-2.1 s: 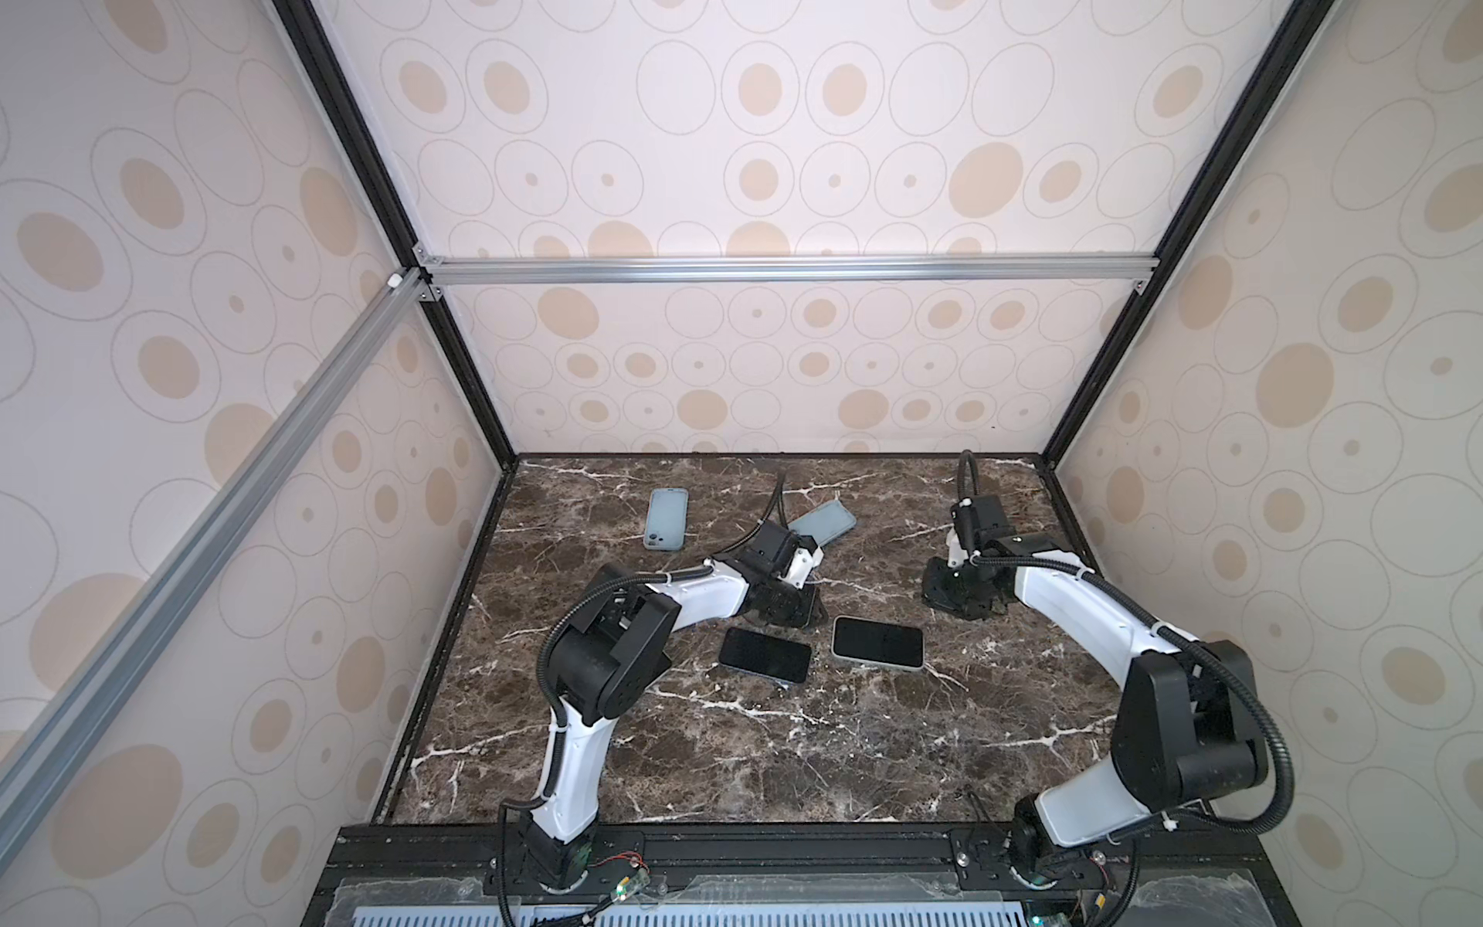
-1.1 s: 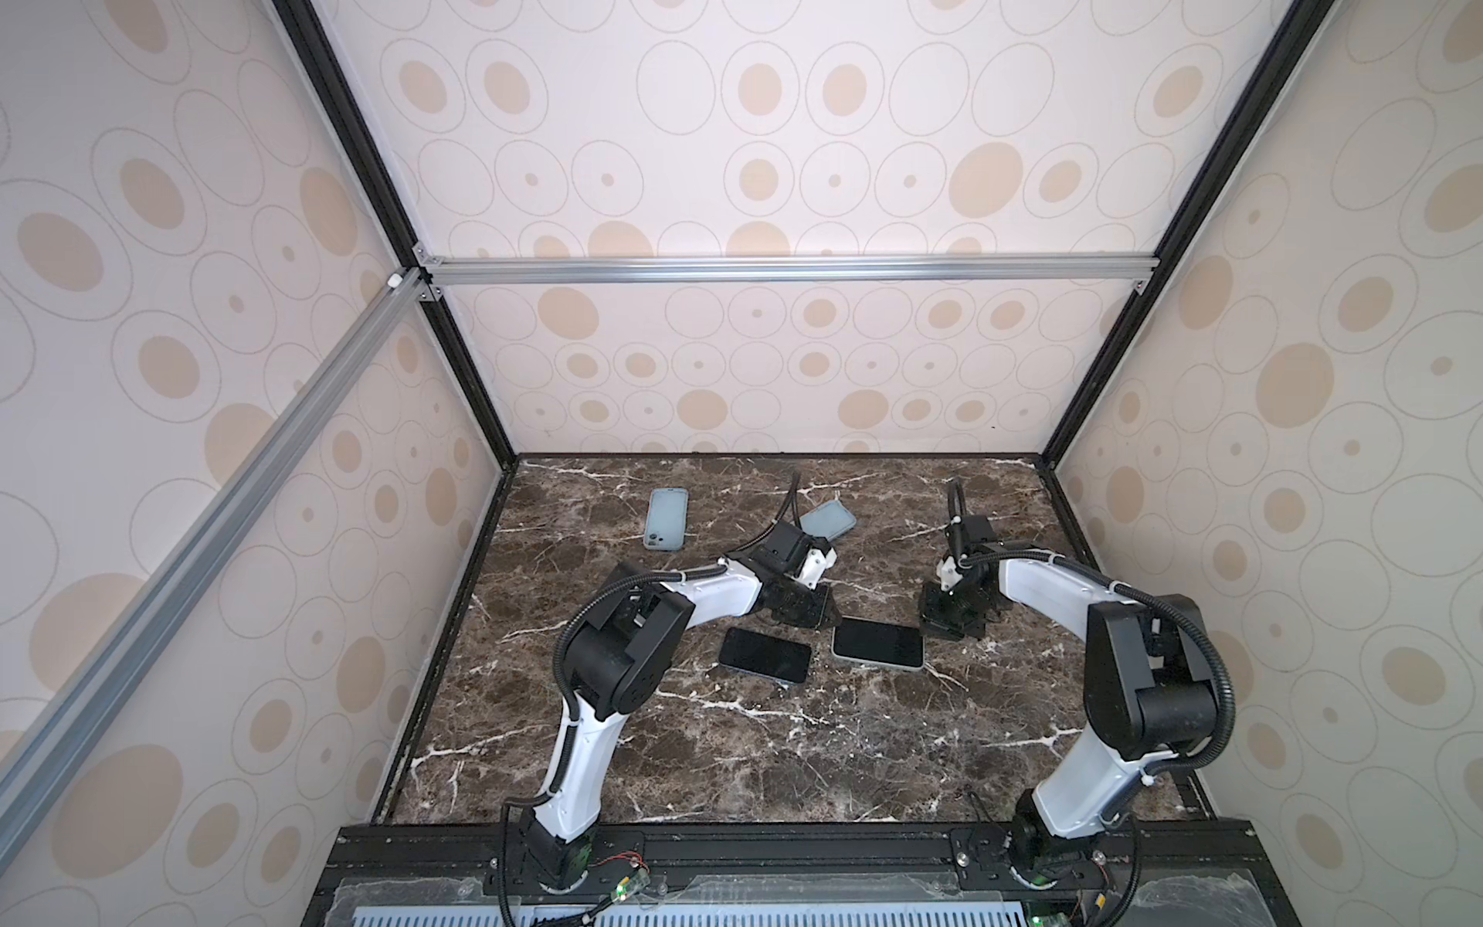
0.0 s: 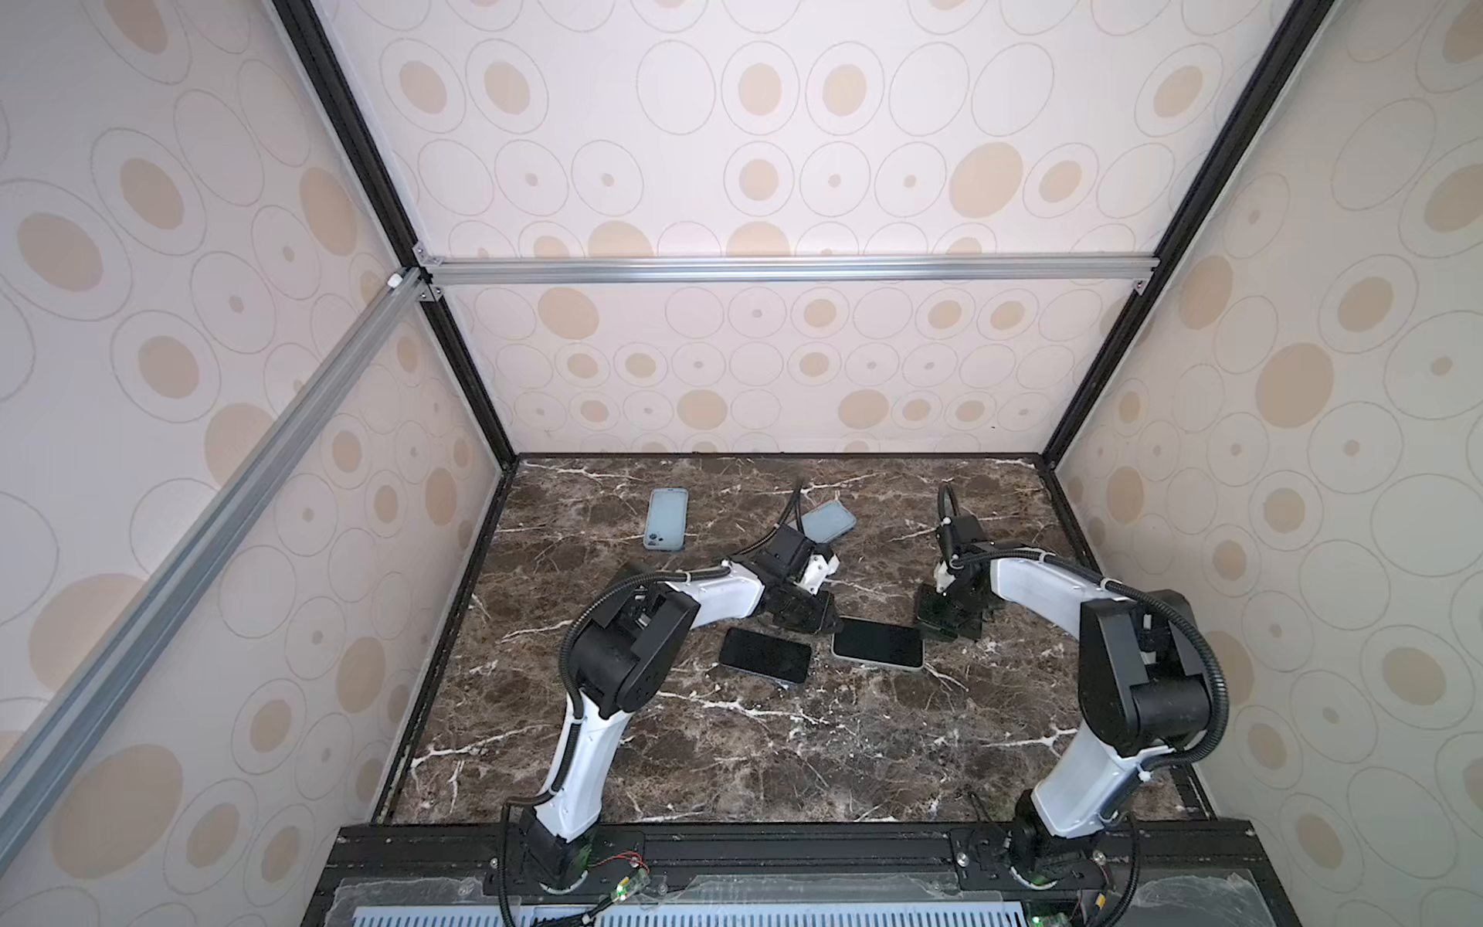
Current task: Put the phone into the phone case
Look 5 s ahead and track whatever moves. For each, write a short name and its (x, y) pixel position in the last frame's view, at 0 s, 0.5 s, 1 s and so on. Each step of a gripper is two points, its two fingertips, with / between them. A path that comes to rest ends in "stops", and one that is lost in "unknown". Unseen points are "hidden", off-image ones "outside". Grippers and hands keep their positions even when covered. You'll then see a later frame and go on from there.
robot's left gripper: (835, 627)/(843, 629) (835, 627)/(842, 629) (832, 627)/(840, 628) (829, 626)/(836, 628) (825, 625)/(833, 626) (825, 624)/(833, 626) (825, 625)/(833, 626) (825, 625)/(832, 626) (823, 624)/(831, 625) (818, 593)/(827, 595) (774, 528)/(792, 534)
robot's right gripper: (921, 632)/(921, 632) (921, 633)/(921, 633) (921, 631)/(928, 635) (918, 634)/(929, 641) (915, 637)/(924, 642) (909, 626)/(916, 630) (908, 635)/(910, 637) (906, 642)/(908, 643) (866, 624)/(868, 625) (860, 596)/(888, 598) (864, 614)/(886, 596)

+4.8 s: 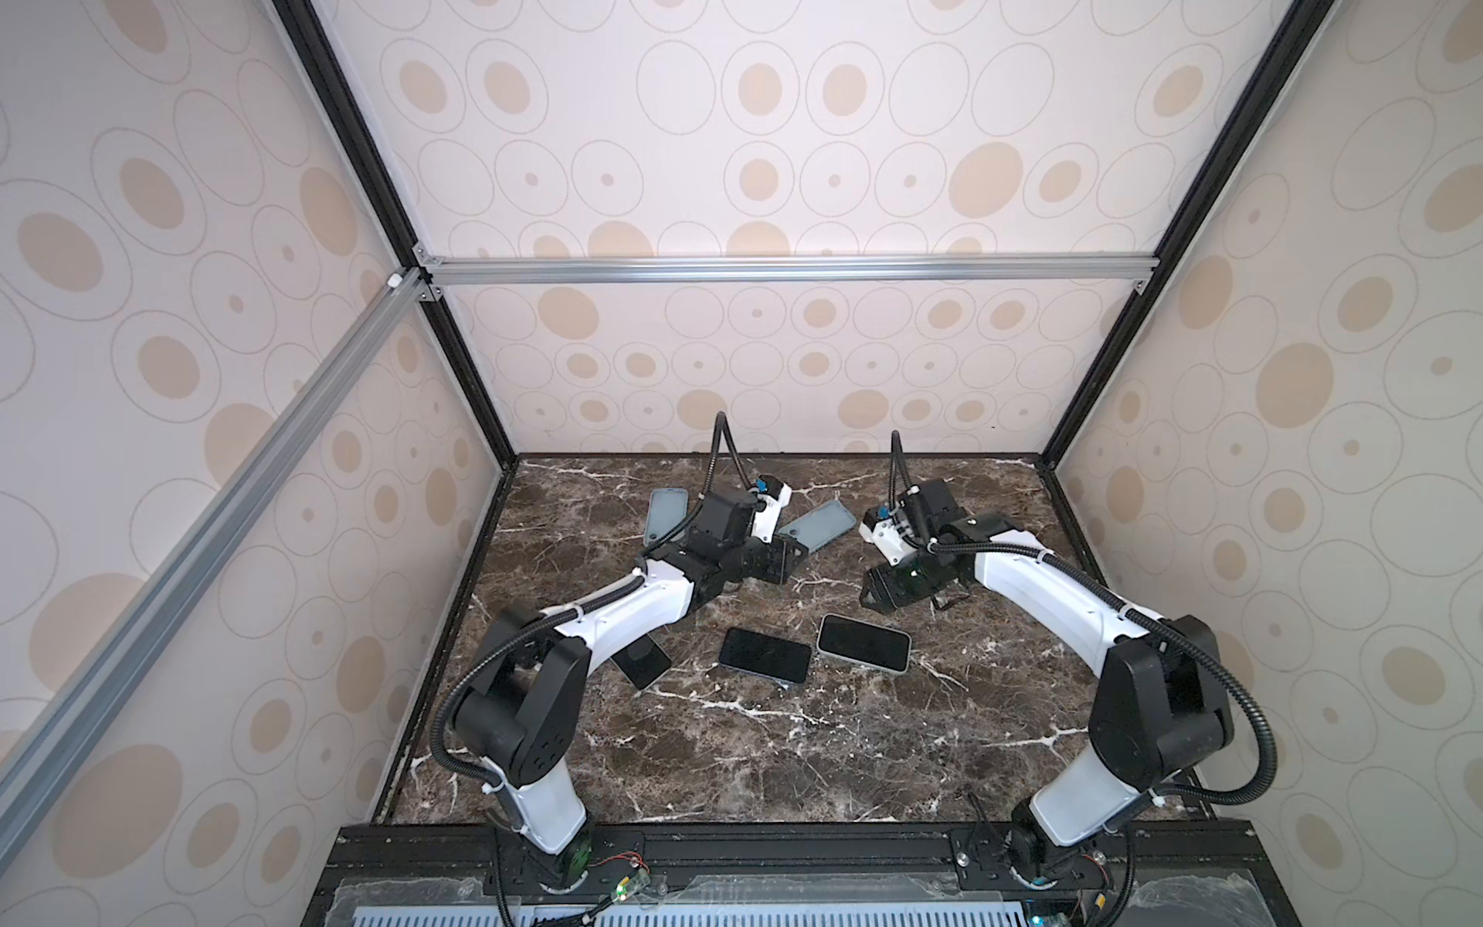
black phone with light rim: (864, 644) (864, 644) (864, 644) (864, 644) (863, 644) (862, 644) (862, 645) (862, 646) (864, 647) (881, 635) (931, 616)
robot's left gripper: (796, 548)/(807, 551) (757, 510)/(781, 521) (748, 504)/(777, 518) (749, 505)/(779, 519) stops
robot's right gripper: (861, 599)/(887, 588) (859, 639)/(889, 604) (862, 655)/(888, 614) (860, 668)/(885, 626) (860, 669)/(885, 630) (861, 669)/(885, 631) (861, 668)/(885, 632) (862, 668)/(885, 633) (864, 667)/(887, 634) (877, 653)/(906, 628) (918, 632)/(956, 621)

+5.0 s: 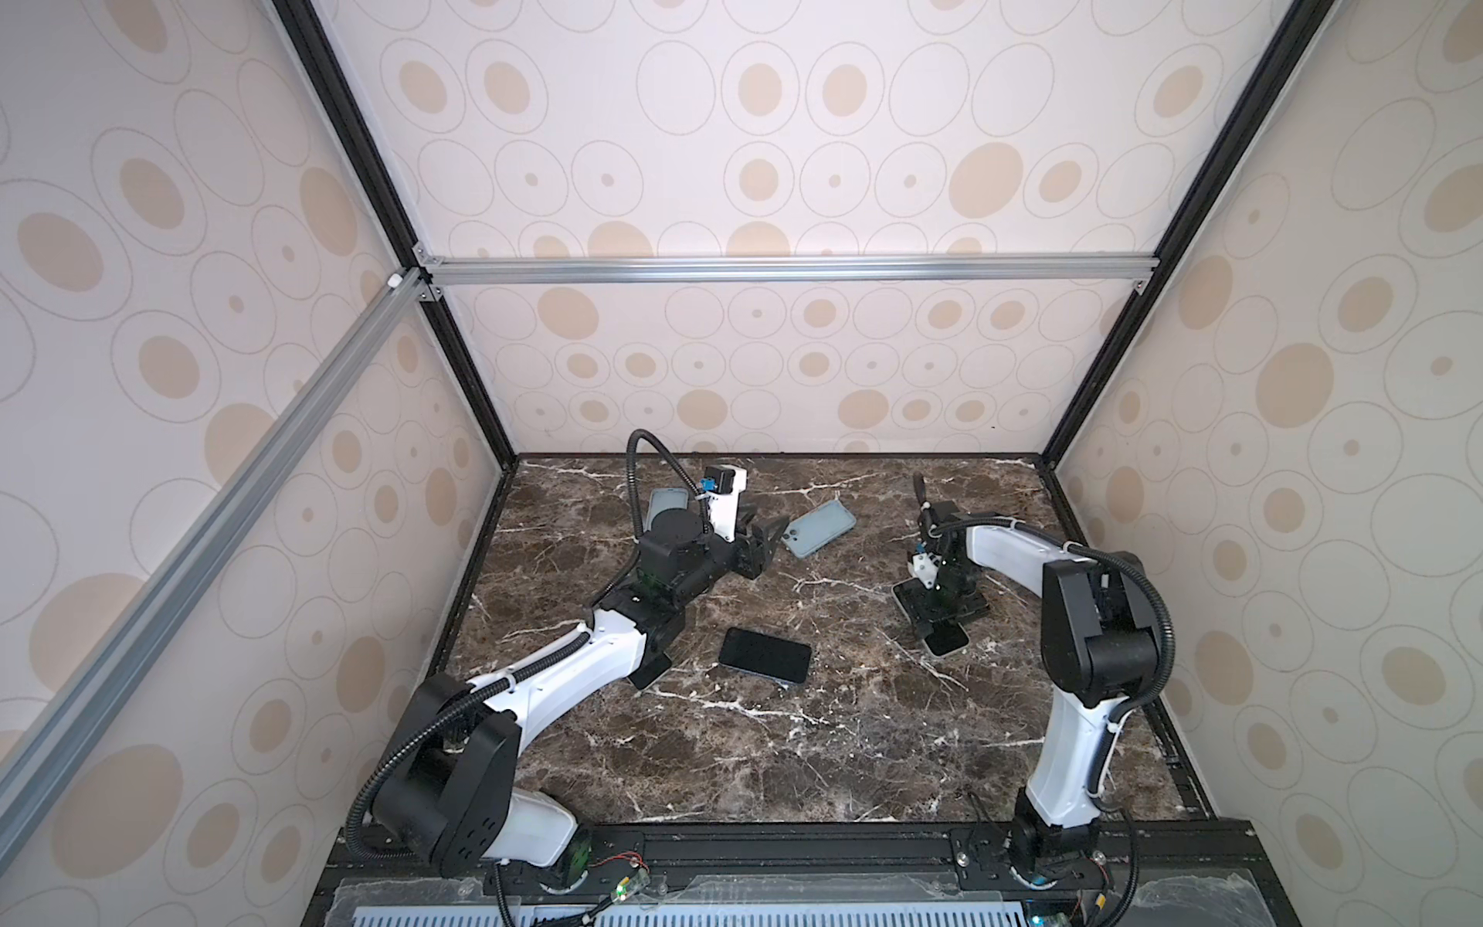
black phone with light rim: (931, 616) (955, 603) (964, 593) stops
robot's left gripper: (760, 508)/(788, 519) (759, 510)/(787, 520) (759, 511)/(787, 521) (756, 511)/(785, 521) (758, 512)/(787, 522) (768, 516)/(797, 527) (736, 539)/(772, 552) (697, 558)/(736, 567) (679, 574)/(715, 580) (671, 565)/(709, 570) (654, 546)/(697, 550)
robot's right gripper: (918, 632)/(956, 621) (937, 612)/(980, 611) (943, 600)/(993, 602) (945, 584)/(998, 587) (930, 567)/(985, 563) (866, 595)/(913, 569) (810, 616)/(844, 574) (772, 635)/(795, 584) (755, 627)/(775, 578) (754, 646)/(770, 593) (756, 679)/(768, 622)

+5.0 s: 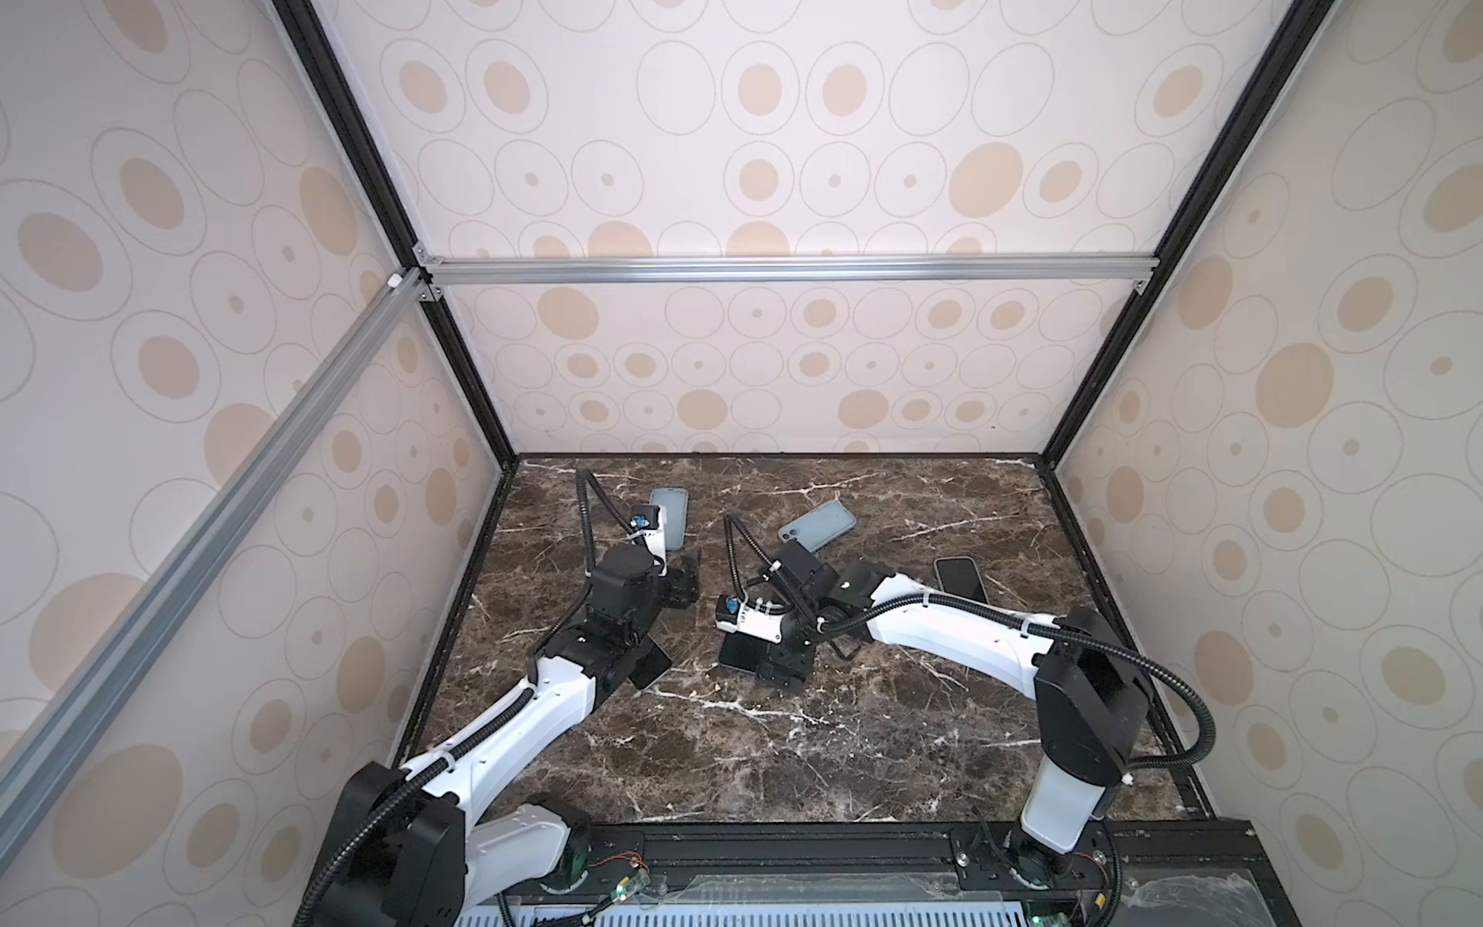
robot's left gripper: (654, 546)/(697, 550) (643, 548)/(687, 553) (642, 549)/(687, 553) (632, 545)/(678, 548) (620, 543)/(666, 544) (635, 563)/(679, 564) (665, 593)/(705, 594) (698, 609)/(732, 608) (708, 613)/(740, 610) (723, 614)/(740, 611) (740, 607)/(742, 607)
robot's right gripper: (756, 679)/(768, 622) (759, 684)/(773, 630) (764, 684)/(780, 634) (769, 683)/(782, 640) (771, 678)/(783, 642) (781, 679)/(795, 643) (781, 677)/(796, 641) (772, 664)/(789, 628) (769, 659)/(786, 622) stops

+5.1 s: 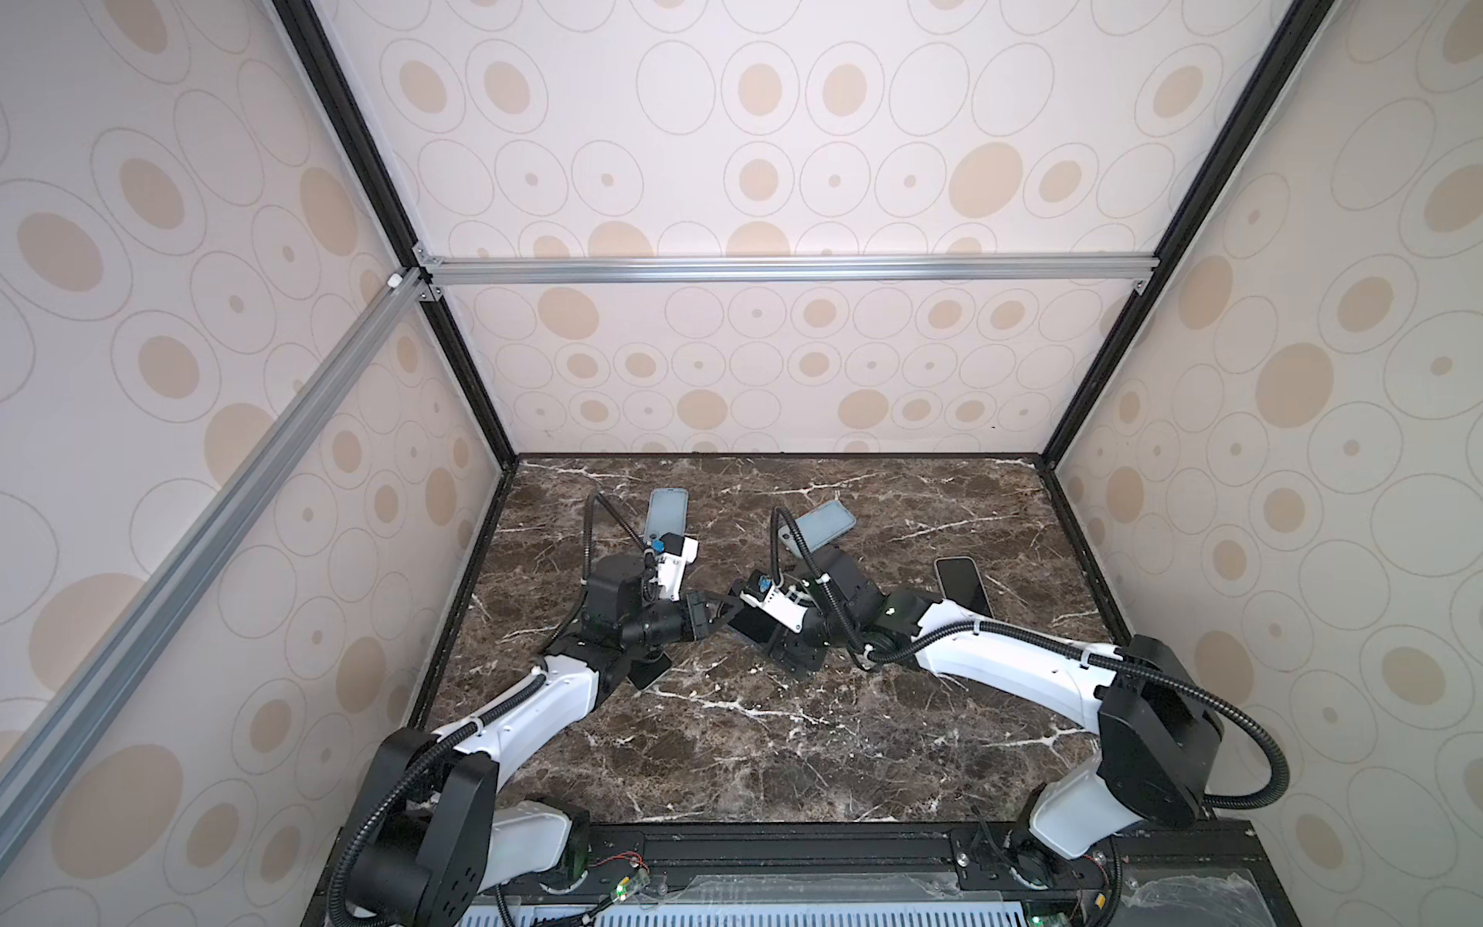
black phone: (769, 626) (748, 570) (750, 558) (745, 553) (735, 543) (726, 514) (716, 495) (716, 493) (718, 501) (754, 489) (798, 472)
robot's left gripper: (738, 604)/(740, 603) (724, 563)/(727, 563) (728, 553)/(730, 553) (722, 549)/(725, 549) (710, 541)/(713, 541) (695, 516)/(698, 516) (677, 504)/(679, 506) (680, 506)/(682, 508) (680, 514)/(681, 515) (670, 514)/(683, 518) (652, 514)/(676, 514)
robot's right gripper: (758, 650)/(783, 601) (739, 548)/(767, 499) (737, 516)/(759, 478) (734, 509)/(757, 472) (744, 506)/(770, 471) (763, 488)/(791, 454) (764, 492)/(773, 468) (746, 501)/(744, 493) (747, 507)/(746, 506) (760, 505)/(759, 503) (783, 487)/(783, 486)

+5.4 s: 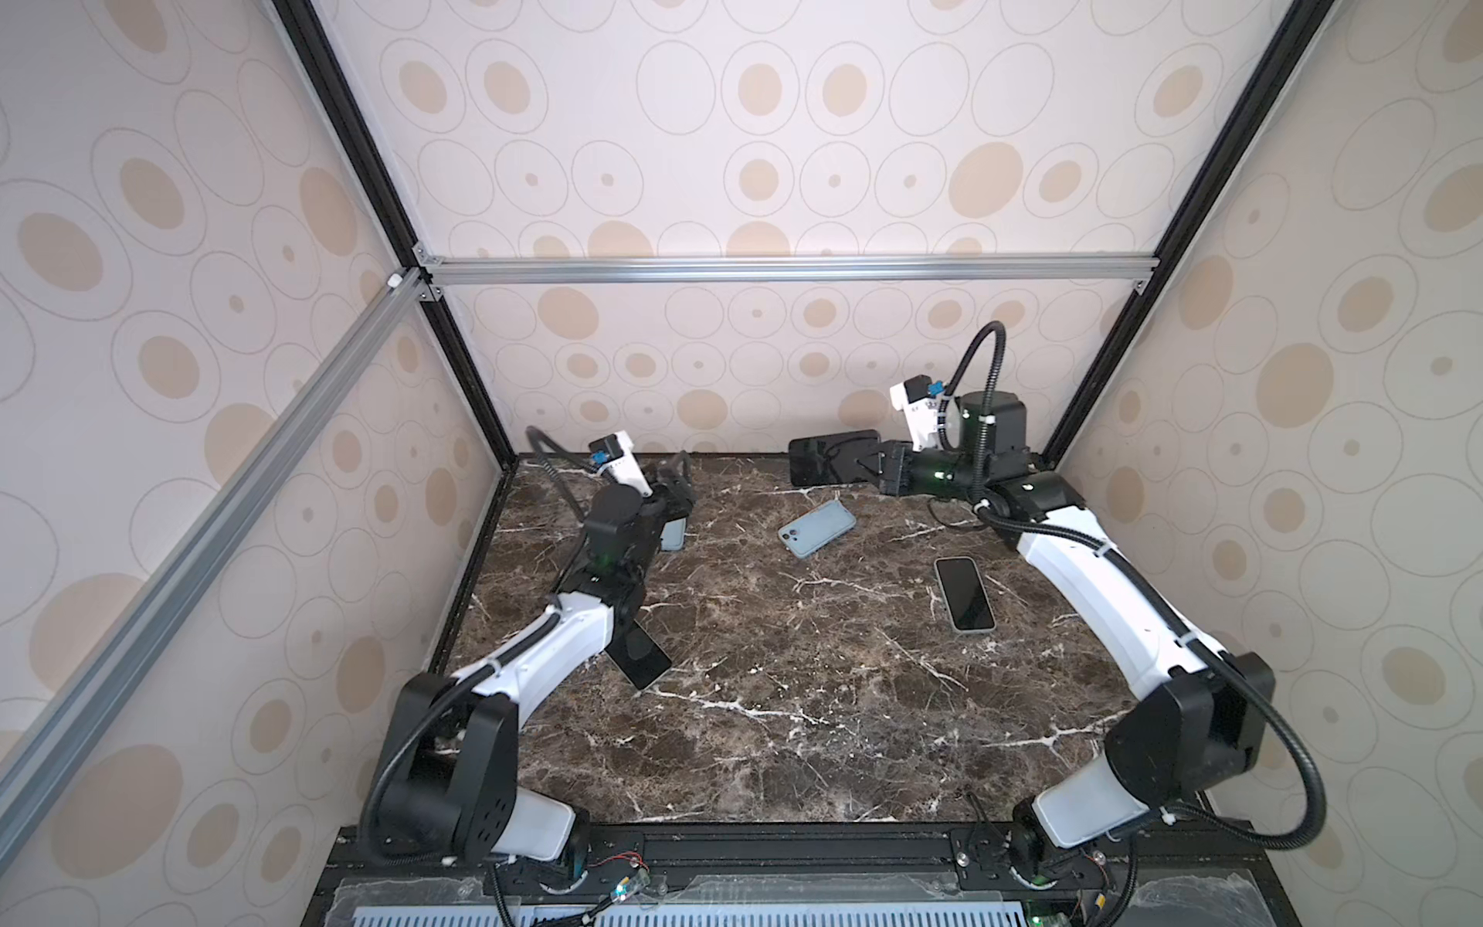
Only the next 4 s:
black phone: (834, 459) (893, 482) (904, 492) (914, 497) (918, 504) (907, 520) (888, 534) (854, 551) (820, 568)
light blue phone case: (818, 528) (818, 528) (818, 528) (818, 532) (814, 555) (782, 605) (769, 628) stops
robot's left gripper: (661, 465)/(689, 456) (763, 519)/(792, 516) (774, 534)/(795, 533) (780, 533)/(793, 534) (775, 540)/(779, 540) (741, 590)/(745, 590) (728, 596)/(746, 599) (706, 556)/(733, 557) (703, 569)/(730, 570)
robot's right gripper: (853, 456)/(855, 456) (913, 484)/(916, 483) (923, 495)/(926, 495) (931, 496)/(934, 496) (935, 500)/(938, 499) (921, 520)/(924, 520) (892, 537)/(894, 537) (845, 559)/(848, 559) (823, 568)/(825, 569)

